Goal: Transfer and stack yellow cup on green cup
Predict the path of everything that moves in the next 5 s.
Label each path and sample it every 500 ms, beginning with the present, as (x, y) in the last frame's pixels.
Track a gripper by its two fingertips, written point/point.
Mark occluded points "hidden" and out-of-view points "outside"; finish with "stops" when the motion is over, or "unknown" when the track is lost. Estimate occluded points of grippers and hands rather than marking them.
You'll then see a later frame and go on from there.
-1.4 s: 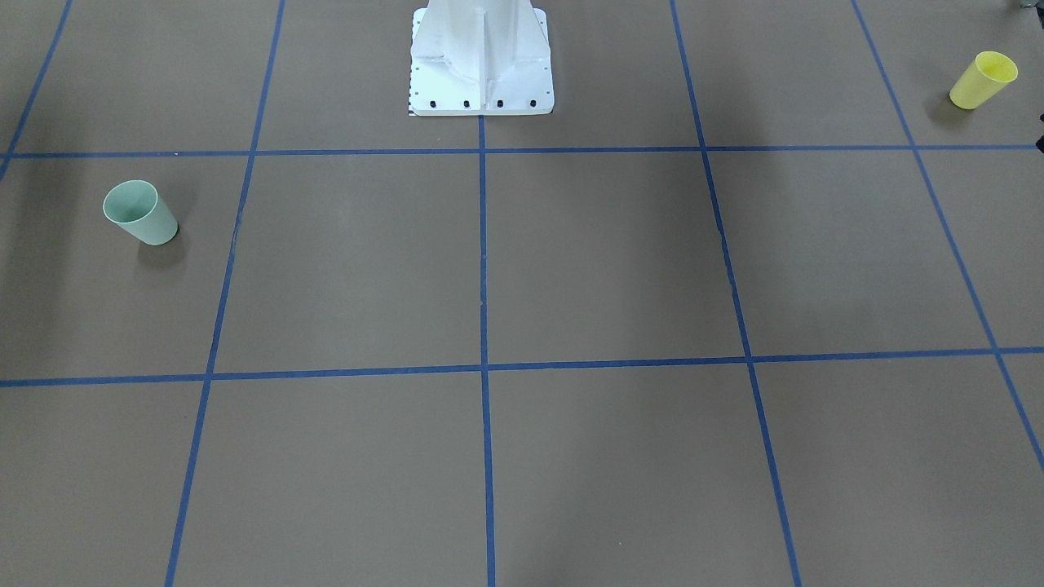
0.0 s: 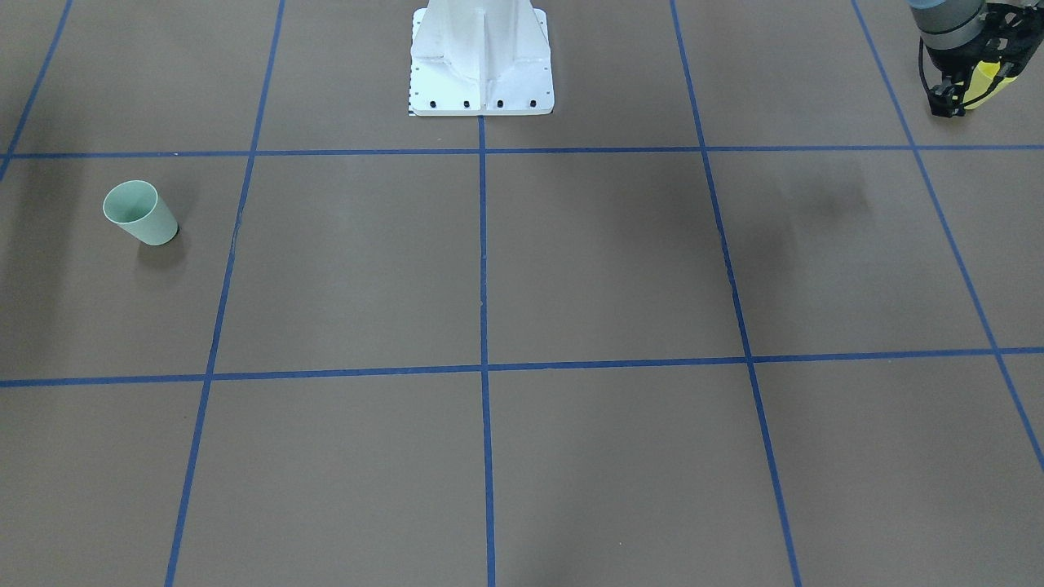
yellow cup: (982, 80) (982, 80) (982, 80) (983, 79) (984, 79) (985, 78) (987, 78) (991, 76) (1008, 67) (1026, 57) hidden
robot's left gripper: (989, 63)/(958, 111) (962, 50)/(950, 100) (957, 57)/(958, 104) (958, 65)/(965, 109) (956, 59)/(970, 100) (962, 50)/(980, 89) (971, 50)/(988, 90) (977, 56)/(993, 96) (989, 59)/(1002, 95) (1019, 47)/(1029, 79) outside

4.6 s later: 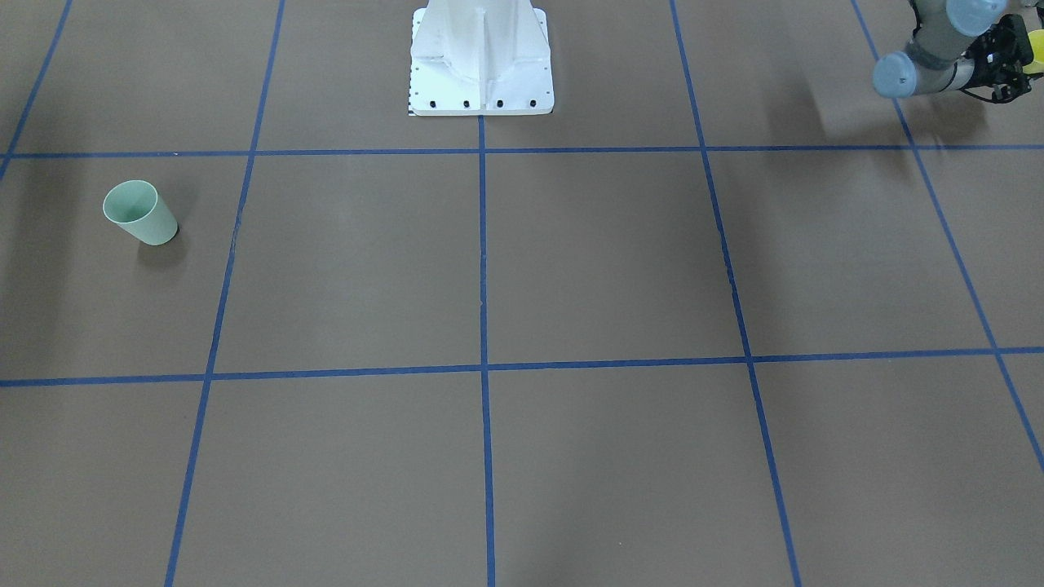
yellow cup: (1029, 55) hidden hidden hidden hidden (780, 331) (653, 295) (529, 258) (498, 231) (480, 213) (487, 211)
robot's left gripper: (1029, 42)/(1038, 74) outside outside outside (1021, 282)/(990, 325) (798, 337)/(750, 356) (652, 342)/(603, 333) (533, 279)/(492, 254) (493, 251)/(457, 221) (476, 233)/(444, 198) (485, 229)/(459, 192)
robot's right gripper: outside outside outside outside outside outside outside outside (160, 278)/(89, 313) (260, 260)/(195, 300) (305, 249)/(244, 288)

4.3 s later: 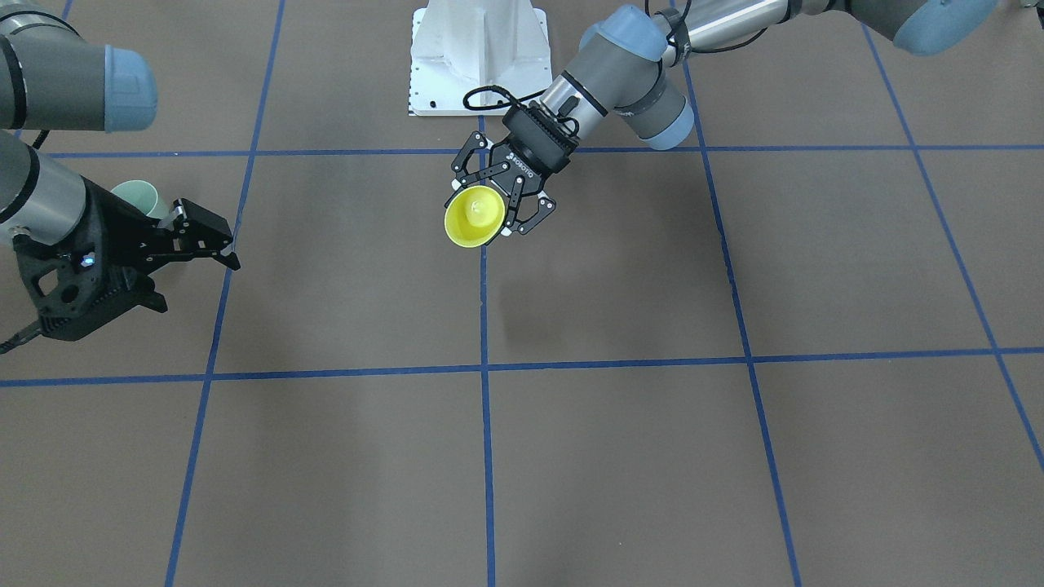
robot's left gripper: (483, 242)/(448, 209) (476, 227)/(448, 189) (497, 237)/(472, 199) (499, 239)/(476, 201) (497, 240)/(473, 202) (493, 236)/(469, 198) (487, 234)/(464, 194) stops
robot's right gripper: (235, 265)/(168, 304) (294, 253)/(232, 292) (319, 243)/(259, 282) (351, 236)/(292, 276) (389, 234)/(329, 273) (442, 245)/(382, 278) (456, 244)/(398, 274) (470, 232)/(415, 261) (472, 225)/(422, 251) (472, 220)/(426, 244) (464, 216)/(432, 234)

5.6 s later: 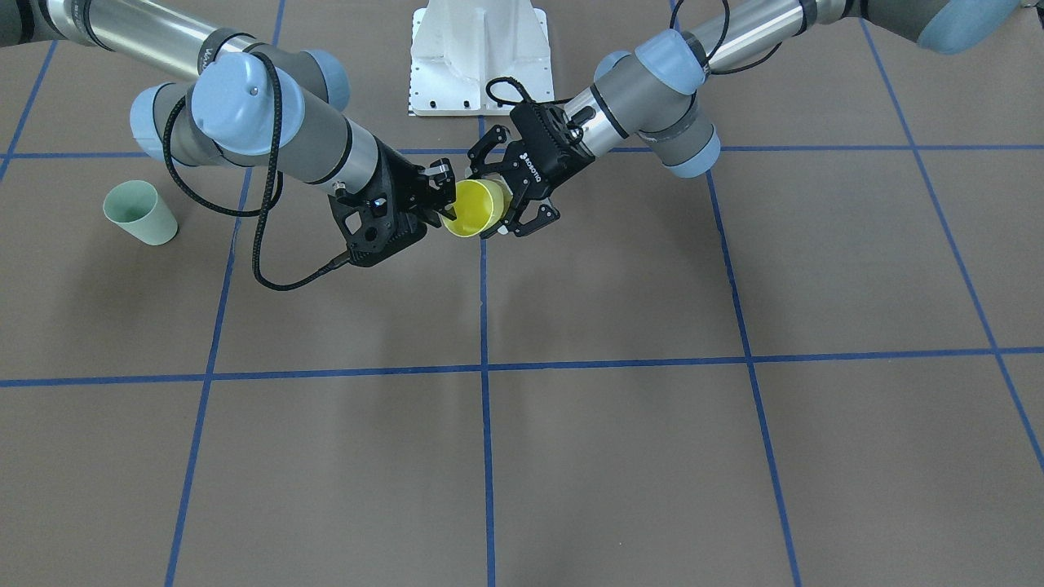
yellow cup: (476, 205) (474, 205) (473, 205) (473, 204) (471, 204) (468, 205) (462, 204) (438, 212) (375, 237) (312, 262) (243, 269)
robot's left gripper: (481, 235)/(457, 196) (479, 236)/(456, 197) (474, 234)/(451, 194) (473, 233)/(450, 193) (473, 233)/(450, 193) (479, 237)/(450, 187) (480, 235)/(449, 181) (482, 235)/(451, 181) (485, 236)/(454, 183) (514, 261)/(475, 211) (574, 278)/(521, 235)
robot's right gripper: (453, 217)/(440, 224) (455, 215)/(442, 222) (456, 215)/(443, 223) (454, 216)/(446, 221) (450, 214)/(442, 219) (444, 213)/(436, 217) (441, 214)/(438, 216) (428, 226)/(426, 227) (389, 259)/(386, 260) (305, 300)/(302, 300) (203, 276)/(199, 277)

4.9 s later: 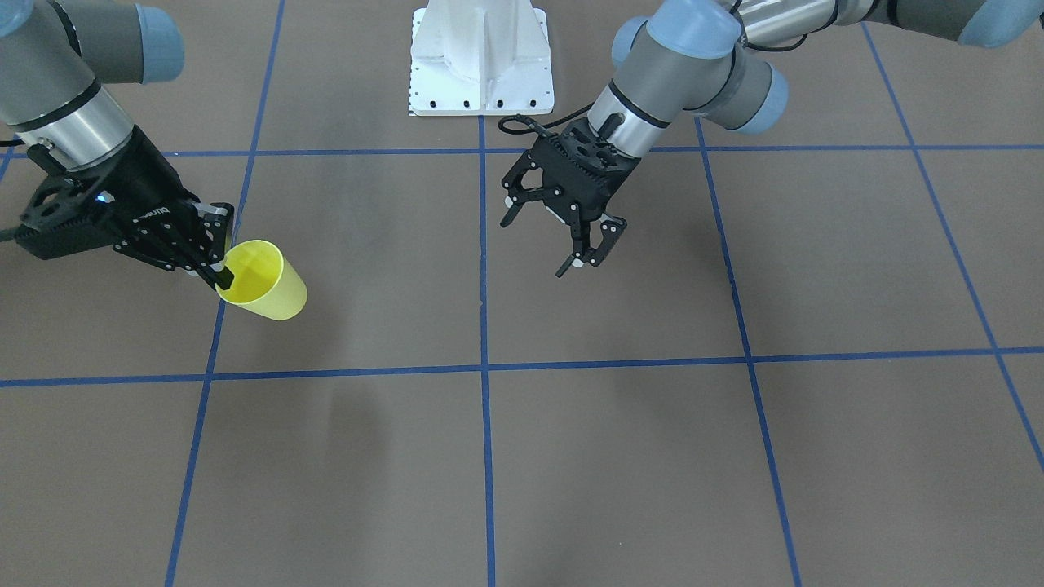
yellow cup: (264, 280) (180, 236) (140, 208) (128, 192) (125, 191) (123, 191) (119, 190) (111, 189) stops
robot's left gripper: (558, 273)/(508, 228) (596, 288)/(539, 246) (601, 292)/(544, 251) stops
robot's right gripper: (228, 286)/(225, 287) (145, 236)/(141, 237) (89, 205)/(85, 205) (94, 192)/(90, 192) (91, 192)/(87, 192) (93, 193)/(89, 193) (87, 189)/(83, 189) (73, 185)/(69, 185) stops

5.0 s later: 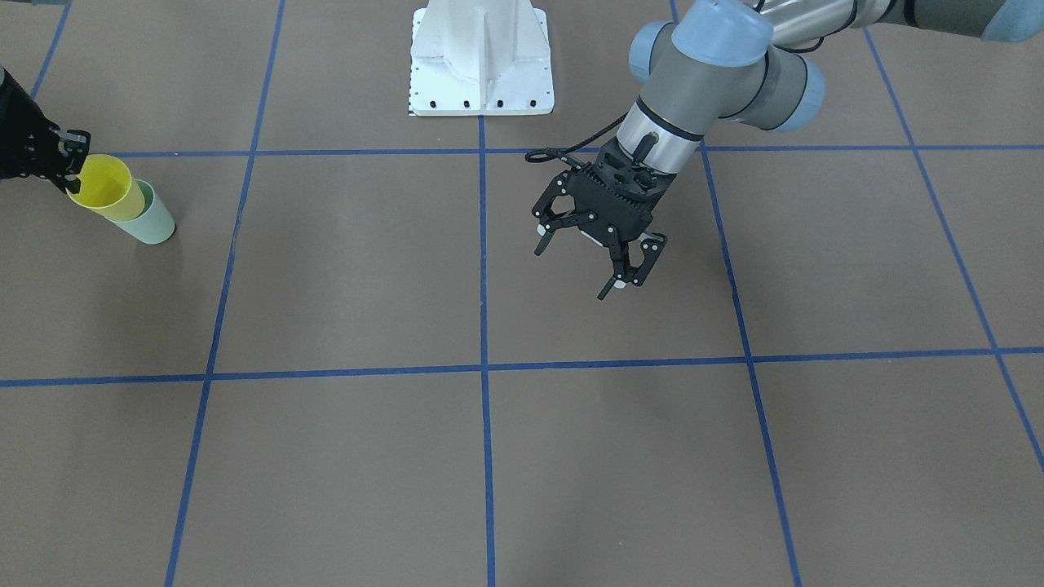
yellow cup: (108, 189) (111, 189) (120, 194) (131, 202) stops
robot's left gripper: (599, 295)/(542, 254) (599, 295)/(542, 254) (598, 294)/(541, 254) (600, 295)/(542, 255) (646, 307)/(585, 269) (870, 338)/(797, 301) outside/(1019, 271) outside outside outside outside/(1042, 163)
robot's right gripper: (76, 189)/(73, 189) (80, 189)/(76, 189) (84, 189)/(80, 189) (103, 187)/(64, 190) (108, 183)/(37, 188) (56, 188)/outside outside outside outside outside outside

